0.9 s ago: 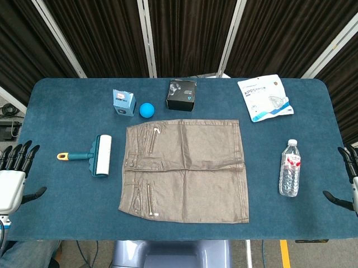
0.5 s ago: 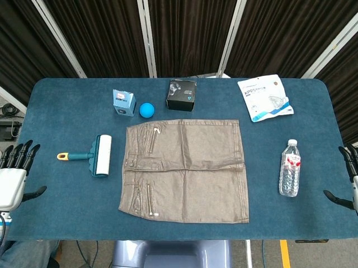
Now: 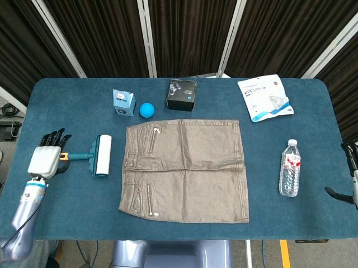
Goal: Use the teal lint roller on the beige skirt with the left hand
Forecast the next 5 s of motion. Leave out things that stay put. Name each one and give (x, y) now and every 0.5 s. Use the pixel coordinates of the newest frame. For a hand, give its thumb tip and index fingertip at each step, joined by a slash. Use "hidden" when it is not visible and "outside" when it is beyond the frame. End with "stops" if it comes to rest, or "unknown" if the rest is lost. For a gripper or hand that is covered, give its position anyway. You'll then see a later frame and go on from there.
teal lint roller: (93, 156) (93, 156) (93, 156) (93, 156) (93, 154) (100, 148) (122, 143) (140, 149) (161, 156) (181, 164) (185, 167)
left hand: (68, 161)/(71, 135) (81, 162)/(83, 143) (83, 161)/(86, 147) (85, 160)/(88, 151) (85, 158)/(88, 150) (91, 151)/(95, 143) (113, 146)/(119, 136) (134, 150)/(139, 140) (156, 155)/(162, 148) (176, 161)/(182, 152) (181, 163)/(185, 152)
right hand: (325, 188)/(341, 144) (327, 189)/(343, 146) (327, 189)/(343, 146) (328, 190)/(343, 146) (327, 190)/(342, 146) (327, 189)/(343, 147) (331, 188)/(349, 145) (332, 188)/(350, 145) (337, 188)/(355, 146) (341, 188)/(357, 146) (344, 188)/(357, 146)

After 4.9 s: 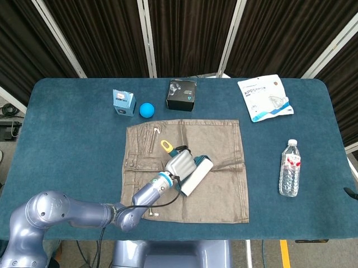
teal lint roller: (190, 170) (165, 156) (140, 146) (155, 154) (177, 167) (183, 170) (156, 155) (129, 147) (113, 148) (104, 151) (99, 154)
left hand: (186, 165)/(191, 155) (161, 153)/(164, 140) (135, 144)/(138, 132) (150, 151)/(153, 138) (173, 163)/(177, 152) (178, 166)/(183, 155) (152, 153)/(154, 140) (125, 146)/(126, 132) (107, 148)/(111, 137) (93, 156)/(98, 135) (82, 163)/(86, 126)
right hand: (344, 188)/(357, 146) (342, 189)/(357, 147) (340, 189)/(357, 147) (340, 188)/(357, 146) (342, 188)/(357, 147) (343, 189)/(357, 147) (341, 190)/(357, 147) (337, 190)/(356, 147) (334, 192)/(353, 148) (332, 192)/(350, 149) (330, 193)/(348, 149)

